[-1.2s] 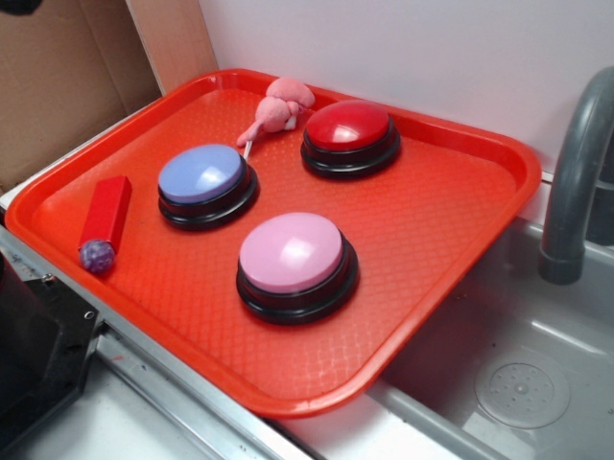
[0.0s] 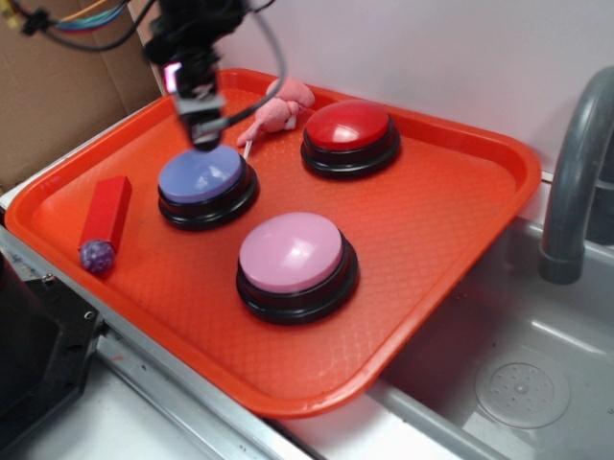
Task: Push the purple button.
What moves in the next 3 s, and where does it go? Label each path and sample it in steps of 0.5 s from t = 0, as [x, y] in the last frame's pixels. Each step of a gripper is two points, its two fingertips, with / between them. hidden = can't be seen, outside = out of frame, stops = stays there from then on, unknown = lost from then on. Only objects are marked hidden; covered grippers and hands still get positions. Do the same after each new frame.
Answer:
robot's right gripper: [181, 97]/[207, 138] [182, 126]/[200, 168] [211, 150]/[229, 190] [183, 129]/[199, 169] [146, 93]/[159, 133] [124, 79]/[139, 113] [102, 59]/[124, 88]

